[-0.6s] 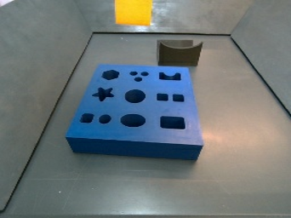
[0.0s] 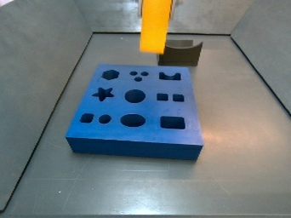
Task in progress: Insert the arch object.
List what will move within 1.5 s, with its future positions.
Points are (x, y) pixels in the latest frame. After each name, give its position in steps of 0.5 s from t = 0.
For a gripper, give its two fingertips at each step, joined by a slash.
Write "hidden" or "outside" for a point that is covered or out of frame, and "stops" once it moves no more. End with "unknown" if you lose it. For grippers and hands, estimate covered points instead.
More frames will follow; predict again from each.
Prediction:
yellow arch block: (155, 23) (159, 45) (170, 56) (176, 62)
robot gripper: (140, 16)/(171, 19) (145, 41)/(173, 44) (157, 54)/(184, 56) (163, 63)/(190, 65)

